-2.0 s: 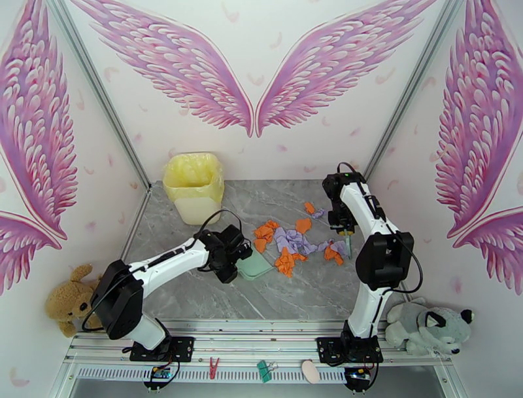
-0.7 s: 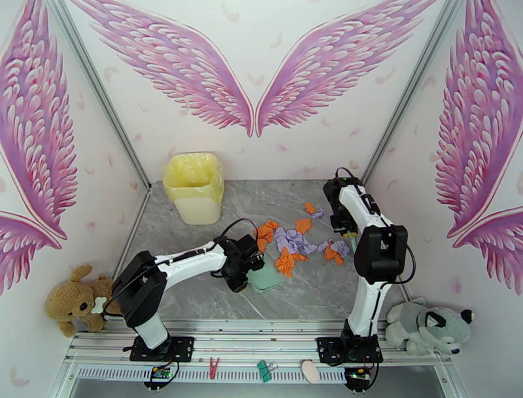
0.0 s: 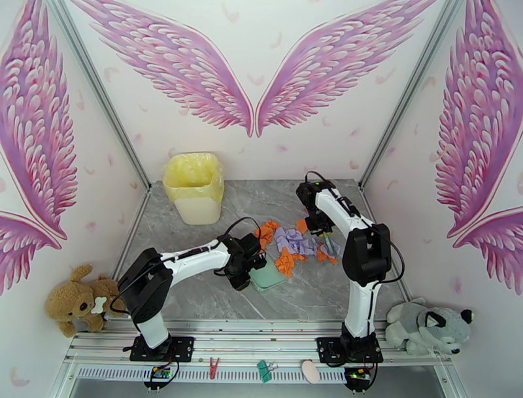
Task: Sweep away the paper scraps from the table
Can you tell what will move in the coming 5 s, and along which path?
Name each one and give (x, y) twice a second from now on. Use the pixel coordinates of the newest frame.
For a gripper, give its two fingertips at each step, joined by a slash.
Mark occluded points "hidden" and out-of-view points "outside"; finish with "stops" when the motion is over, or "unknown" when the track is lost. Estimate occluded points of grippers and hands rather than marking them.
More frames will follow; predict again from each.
green dustpan: (263, 275) (264, 275) (265, 275) (265, 273) (266, 269) (272, 252) (270, 219) (242, 186) (209, 169) (181, 161) (175, 159)
green hand brush: (326, 241) (306, 247) (286, 255) (282, 256) (292, 235) (307, 219) (315, 224) (316, 226) (310, 228) stops
large crumpled orange paper: (288, 262) (277, 265) (264, 273) (261, 274) (261, 270) (267, 254) (266, 223) (238, 190) (217, 177) hidden (177, 165)
twisted orange paper: (325, 256) (306, 260) (281, 272) (274, 275) (276, 270) (283, 250) (281, 217) (253, 182) (231, 169) hidden (177, 161)
purple paper scrap: (328, 247) (310, 250) (283, 261) (274, 264) (269, 261) (272, 245) (270, 214) (242, 180) (222, 166) hidden (180, 156)
crumpled orange paper scrap: (264, 233) (261, 231) (255, 228) (253, 228) (253, 228) hidden hidden (253, 228) stops
folded orange paper scrap: (261, 245) hidden hidden hidden hidden hidden (239, 243) stops
flat purple paper scrap: (305, 247) (292, 249) (282, 258) (280, 261) (282, 263) hidden (288, 260) stops
purple paper scrap: (284, 245) (274, 244) (268, 251) (265, 252) (261, 252) hidden (257, 252) stops
purple paper scrap: (294, 239) (283, 242) (273, 245) (271, 246) (270, 245) hidden (275, 245) stops
crumpled purple paper scrap: (280, 234) (275, 234) (268, 234) stops
left gripper: (246, 278)/(249, 283) (247, 278)/(250, 283) (247, 278)/(250, 283) (247, 277)/(251, 282) (248, 274)/(251, 278) (254, 259)/(257, 264) (252, 230)/(255, 235) (227, 199)/(231, 203) (201, 184)/(205, 186) (183, 177)/(187, 180) (179, 178)/(182, 179)
right gripper: (320, 234)/(326, 233) (300, 241)/(306, 239) (281, 248)/(286, 246) (279, 249)/(285, 247) (292, 228)/(298, 228) (309, 213)/(315, 213) (315, 215)/(322, 215) (317, 218)/(324, 218) (312, 220)/(318, 220) (311, 222)/(317, 223) (311, 224)/(318, 225)

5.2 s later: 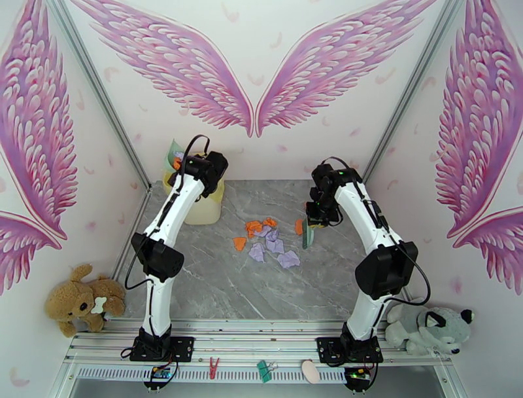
green dustpan: (177, 159) (186, 158) (177, 159) (183, 169) (189, 172) (209, 179) (229, 185) (224, 208) (225, 219) (229, 223) (232, 224)
green hand brush: (309, 233) (307, 234) (305, 234) (303, 234) (299, 231) (288, 223) (278, 214) (244, 213) (244, 230) (265, 235) (274, 213)
large crumpled orange paper: (177, 165) (192, 167) hidden hidden hidden hidden hidden hidden hidden hidden hidden
twisted orange paper: (177, 161) (187, 162) (180, 166) (188, 174) hidden hidden hidden hidden hidden hidden hidden
purple paper scrap: (180, 156) (198, 159) hidden hidden hidden hidden hidden hidden hidden hidden hidden
crumpled orange paper scrap: (253, 228) (253, 228) (253, 228) (253, 228) (253, 228) (253, 228) (253, 228) (253, 228) (253, 227) (266, 224) (277, 221)
small orange paper scrap: (270, 223) (270, 223) (270, 223) (270, 223) (270, 223) hidden hidden (270, 223) hidden (284, 211) (284, 211)
folded orange paper scrap: (239, 243) (239, 243) (239, 243) (239, 243) (239, 243) (239, 243) (239, 243) (239, 243) (246, 245) (266, 250) (278, 253)
flat purple paper scrap: (288, 260) (288, 260) (288, 260) (288, 260) (288, 260) (288, 260) (288, 260) (288, 260) (288, 260) (294, 263) (299, 266)
purple paper scrap: (257, 252) (257, 252) (257, 252) (257, 252) (257, 252) (257, 252) (257, 252) (257, 252) (259, 254) (271, 261) (280, 266)
purple paper scrap: (275, 245) (275, 245) (275, 245) (275, 245) (275, 245) (275, 245) (275, 245) (275, 245) (275, 245) (284, 247) (292, 248)
crumpled purple paper scrap: (269, 233) (269, 233) (269, 233) (269, 233) (269, 233) (269, 233) (269, 233) (269, 233) (270, 235) (283, 237) (293, 237)
left gripper: (180, 179)/(182, 180) (185, 177)/(188, 179) (177, 178)/(180, 180) (183, 184)/(186, 187) (187, 187)/(190, 189) (202, 195)/(206, 198) (218, 203)/(223, 206) (210, 225)/(215, 228) (210, 235)/(215, 237) (214, 237)/(219, 240) (217, 238)/(221, 241)
right gripper: (311, 224)/(318, 225) (311, 226)/(317, 227) (309, 226)/(316, 227) (309, 226)/(315, 227) (305, 224)/(311, 225) (296, 216)/(301, 219) (287, 208)/(292, 213) (250, 206)/(254, 211) (251, 222)/(255, 227) (273, 227)/(277, 231) (282, 206)/(286, 210)

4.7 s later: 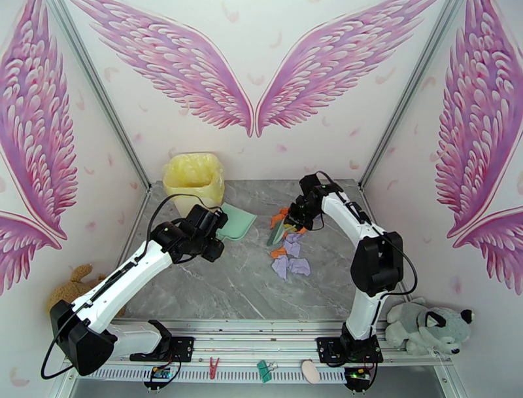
green dustpan: (232, 224) (232, 224) (230, 228) (232, 233) (237, 237) (239, 238) (239, 239) (241, 241) (243, 249) (247, 268) (256, 274)
green hand brush: (279, 232) (270, 196) (279, 211) (292, 217) (300, 198) (309, 192) (313, 204) (314, 220) (320, 216) (350, 224) (337, 218)
flat orange paper scrap: (303, 225) (303, 225) (306, 228) (311, 231) (314, 232) (315, 232) (315, 232) (315, 237) (314, 244) stops
small orange paper scrap: hidden (309, 207) hidden hidden (309, 207) (309, 207) hidden hidden (311, 228) stops
small purple paper scrap: (319, 213) (319, 213) (319, 213) (319, 213) (319, 213) (319, 213) (318, 215) (319, 226) (320, 230) stops
crumpled orange paper scrap: (277, 221) (278, 221) (282, 227) (287, 234) (289, 235) (290, 236) (290, 236) (289, 236) stops
small orange paper scrap: (284, 211) (284, 211) hidden (299, 221) (301, 221) (302, 221) (302, 221) (299, 227) (297, 233) stops
left gripper: (217, 237)/(221, 241) (217, 238)/(221, 242) (214, 242)/(219, 245) (215, 245)/(220, 249) (220, 248)/(225, 252) (222, 249)/(226, 253) (222, 249)/(226, 253) (223, 251)/(228, 255) (225, 259)/(229, 263) (229, 274)/(232, 279) (239, 277)/(243, 282)
right gripper: (287, 224)/(291, 228) (278, 191)/(282, 195) (287, 205)/(291, 209) (298, 210)/(302, 214) (306, 195)/(309, 199) (315, 190)/(317, 195) (320, 202)/(321, 207) (322, 216)/(324, 221) (327, 213)/(330, 218) (349, 222)/(354, 223) (333, 217)/(339, 215)

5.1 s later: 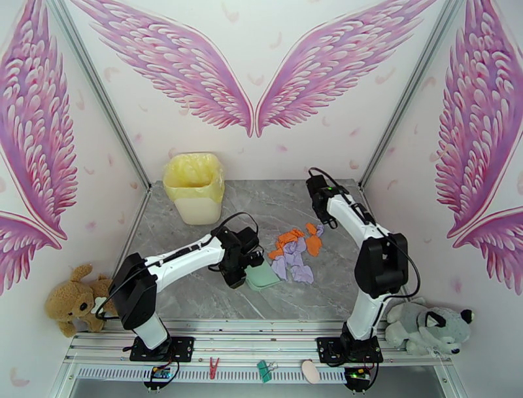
green dustpan: (258, 274) (256, 278) (255, 277) (259, 274) (264, 269) (268, 265) (269, 259) (270, 253) (257, 222) (241, 185) (214, 178)
green hand brush: (333, 215) (324, 210) (320, 222) (315, 232) (304, 242) (295, 247) (304, 233) (314, 219) (313, 218) (308, 220) (306, 223)
flat orange paper scrap: (314, 245) (314, 245) (314, 245) (310, 247) (303, 255) (296, 264) (299, 261) (302, 258) stops
small orange paper scrap: (311, 228) (311, 228) (311, 228) (309, 234) hidden hidden hidden (279, 233) stops
small purple paper scrap: (320, 230) (320, 230) (320, 232) (315, 235) hidden hidden hidden hidden hidden (269, 233) (269, 233)
crumpled orange paper scrap: (286, 239) (286, 239) (286, 239) (283, 239) (279, 242) (277, 246) hidden hidden hidden (257, 238) (257, 238)
small orange paper scrap: (297, 233) (297, 233) (297, 233) (293, 235) (288, 237) hidden hidden (275, 239) (259, 209) (239, 170) (211, 169)
purple paper scrap: (279, 267) (279, 267) (279, 267) (277, 267) (273, 268) (270, 268) (269, 263) (268, 258) (254, 227) (237, 190) (212, 182)
purple paper scrap: (293, 258) (293, 258) (293, 258) (290, 258) (283, 260) (278, 263) (277, 260) (277, 256) (263, 224) (246, 185) (217, 178)
crumpled purple paper scrap: (291, 247) (291, 247) (291, 247) (289, 248) (284, 251) (283, 256) (283, 253) (283, 250) (269, 218) (252, 180) (221, 173)
left gripper: (242, 277)/(245, 282) (240, 281)/(244, 286) (240, 279)/(244, 284) (244, 276)/(248, 281) (249, 272)/(252, 277) (253, 268)/(257, 273) (253, 264)/(257, 269) (253, 259)/(257, 264) (240, 231)/(244, 236) (224, 197)/(228, 201) (204, 191)/(208, 195)
right gripper: (328, 215)/(333, 213) (319, 210)/(324, 208) (314, 219)/(320, 217) (307, 229)/(313, 227) (297, 238)/(303, 236) (290, 242)/(296, 240) (301, 228)/(307, 226) (312, 214)/(318, 213) (311, 213)/(318, 212) (308, 215)/(315, 215) (307, 217)/(314, 218)

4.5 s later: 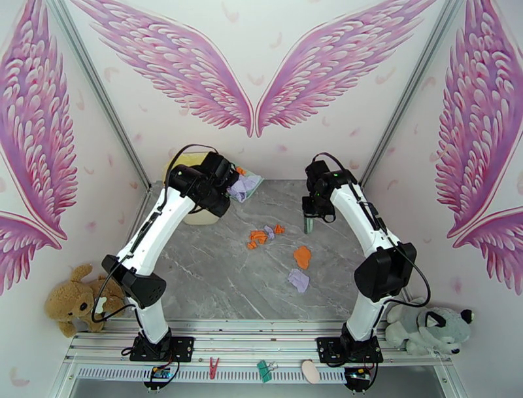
green dustpan: (241, 185) (214, 178) (187, 170) (182, 165) (187, 167) (174, 161) (187, 165) (205, 181) (222, 209) (232, 221) (240, 228)
green hand brush: (308, 220) (306, 223) (304, 226) (302, 230) (300, 231) (299, 231) (291, 222) (263, 212) (248, 221) (269, 228) (277, 214)
small purple paper scrap: (269, 233) (269, 233) (269, 233) (269, 233) (269, 233) (269, 233) (269, 233) (269, 233) (274, 234) (285, 236) (293, 237)
crumpled orange paper scrap: (257, 238) (257, 238) (257, 238) (257, 238) (257, 238) (257, 238) (257, 238) (257, 238) (263, 240) (279, 243) (288, 246)
small orange paper scrap: (239, 170) (211, 169) (183, 168) (179, 167) hidden hidden hidden hidden hidden hidden hidden
purple paper scrap: (237, 190) (212, 182) (188, 174) (186, 170) hidden hidden hidden hidden hidden hidden hidden
purple paper scrap: (246, 185) (217, 178) (189, 170) (184, 166) hidden hidden hidden hidden hidden hidden hidden
crumpled purple paper scrap: (252, 180) (221, 173) (190, 166) (184, 163) hidden hidden hidden hidden hidden hidden hidden
left gripper: (224, 197)/(228, 201) (204, 191)/(208, 195) (184, 185)/(188, 188) (181, 183)/(184, 185) (183, 183)/(187, 186) (175, 179)/(178, 181) (181, 183)/(186, 185) (194, 200)/(199, 202) (208, 223)/(213, 227) (217, 233)/(222, 237) (224, 238)/(228, 242)
right gripper: (308, 215)/(315, 215) (307, 217)/(314, 218) (307, 220)/(313, 221) (306, 224)/(312, 224) (306, 226)/(312, 226) (305, 225)/(312, 226) (298, 217)/(304, 219) (271, 207)/(276, 210) (257, 214)/(261, 218) (277, 220)/(281, 225) (285, 208)/(290, 212)

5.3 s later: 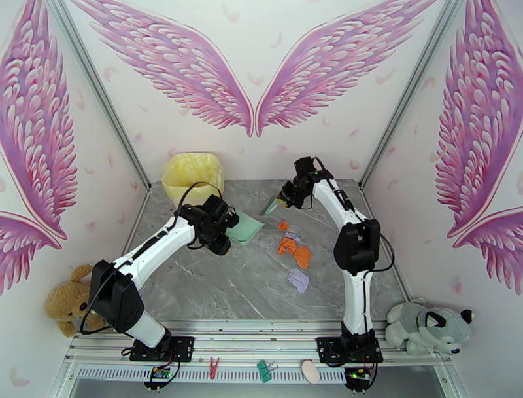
green dustpan: (241, 228) (243, 229) (247, 229) (251, 230) (250, 231) (249, 232) (247, 235) (247, 244) (252, 262) (255, 276) (255, 283)
green hand brush: (272, 205) (285, 223) (306, 245) (321, 263) (317, 267) (312, 272) (303, 266) (303, 251) (308, 219) (307, 202) (303, 205)
flat orange paper scrap: (302, 257) (302, 257) (302, 258) (302, 259) (302, 259) (302, 259) (298, 252) (295, 245) stops
small orange paper scrap: (283, 226) (286, 229) (289, 231) (292, 232) (292, 232) (292, 232) (290, 228) (288, 224) stops
flat purple paper scrap: (298, 280) (298, 280) (298, 280) (298, 280) (296, 279) (294, 278) (285, 269) (277, 262) stops
left gripper: (225, 238)/(229, 242) (226, 238)/(230, 242) (231, 238)/(235, 242) (234, 238)/(238, 242) (234, 239)/(238, 243) (233, 240)/(237, 244) (231, 243)/(235, 247) (230, 252)/(234, 256) (234, 270)/(237, 274) (238, 282)/(241, 287) (241, 287)/(244, 292)
right gripper: (280, 199)/(284, 203) (292, 215)/(296, 219) (312, 236)/(316, 240) (327, 254)/(331, 258) (321, 257)/(326, 260) (316, 259)/(320, 262) (307, 254)/(312, 257) (306, 242)/(311, 245) (306, 215)/(312, 215) (302, 201)/(307, 199) (297, 204)/(303, 201)

